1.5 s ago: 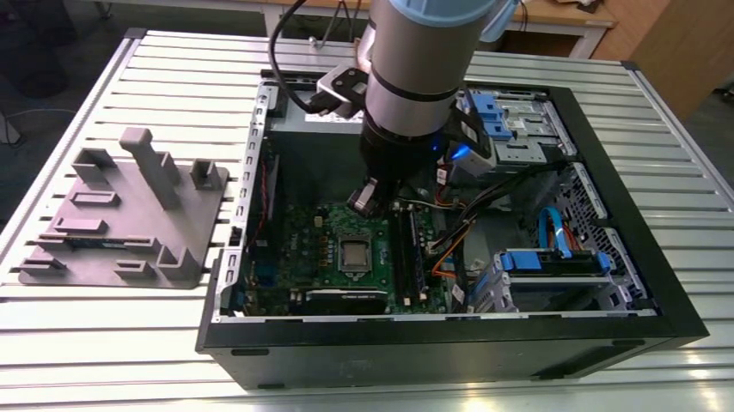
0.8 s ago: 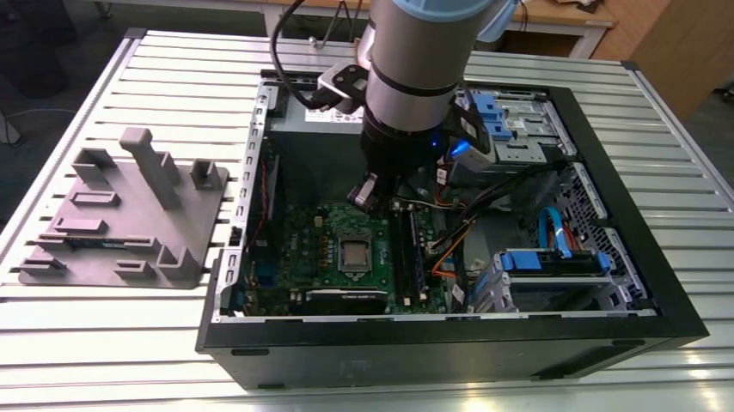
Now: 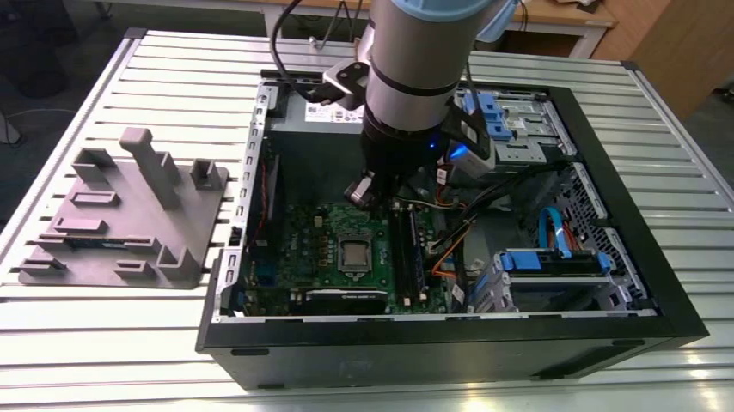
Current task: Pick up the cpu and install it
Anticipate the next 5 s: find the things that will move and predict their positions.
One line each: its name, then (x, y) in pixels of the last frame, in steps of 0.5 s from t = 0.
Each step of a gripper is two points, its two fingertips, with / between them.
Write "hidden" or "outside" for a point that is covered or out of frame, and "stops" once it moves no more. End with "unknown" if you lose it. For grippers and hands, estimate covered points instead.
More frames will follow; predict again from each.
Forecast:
gripper: (383, 214)/(383, 214) (383, 214)/(383, 214) (384, 214)/(384, 214) (384, 214)/(384, 214) (384, 213)/(384, 213) (384, 211)/(384, 211) (384, 207)/(384, 207) (384, 203)/(384, 204) (384, 201)/(383, 201) stops

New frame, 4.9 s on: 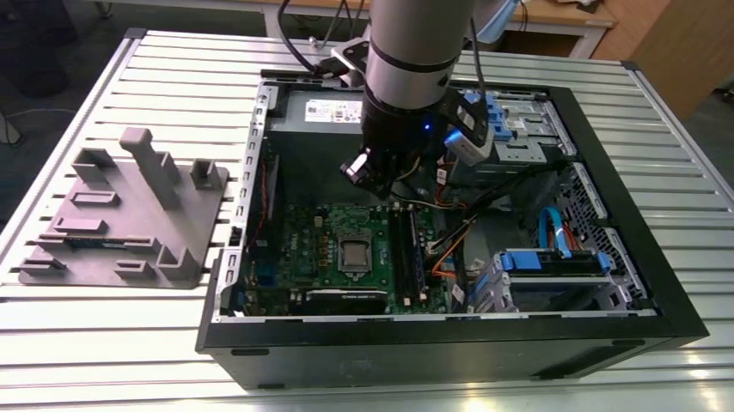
gripper: (383, 197)/(383, 198) (383, 195)/(383, 195) (382, 194)/(382, 194) (382, 195)/(382, 195) (381, 196)/(381, 196) (381, 198)/(381, 198) (381, 200)/(381, 200) (382, 203)/(381, 204) (382, 208)/(382, 208) (382, 213)/(382, 214) (383, 219)/(383, 219)

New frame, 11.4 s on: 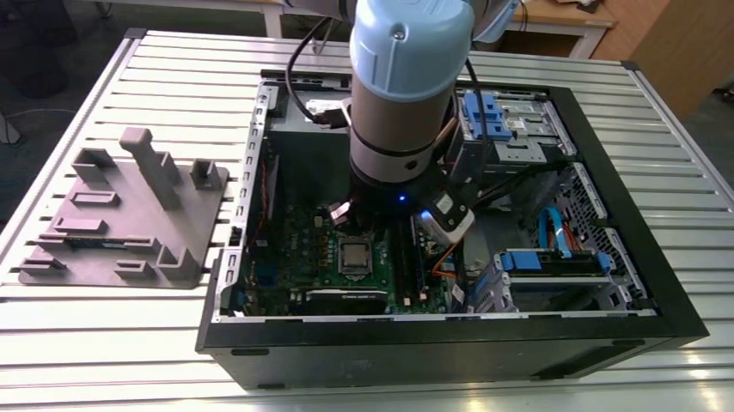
gripper: (379, 240)/(379, 240) (379, 242)/(379, 242) (379, 244)/(379, 244) (379, 247)/(379, 247) (379, 247)/(379, 247) (379, 249)/(379, 249) (379, 250)/(379, 250) (379, 250)/(379, 250) (379, 251)/(379, 251) stops

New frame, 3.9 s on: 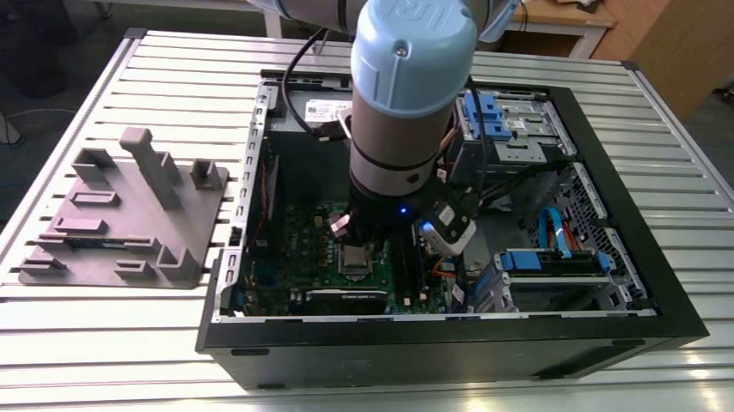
gripper: (379, 251)/(379, 251) (379, 253)/(379, 253) (379, 256)/(379, 256) (379, 259)/(379, 259) (379, 262)/(379, 262) (380, 266)/(380, 266) (380, 270)/(380, 270) (381, 272)/(381, 272) (382, 275)/(382, 275) stops

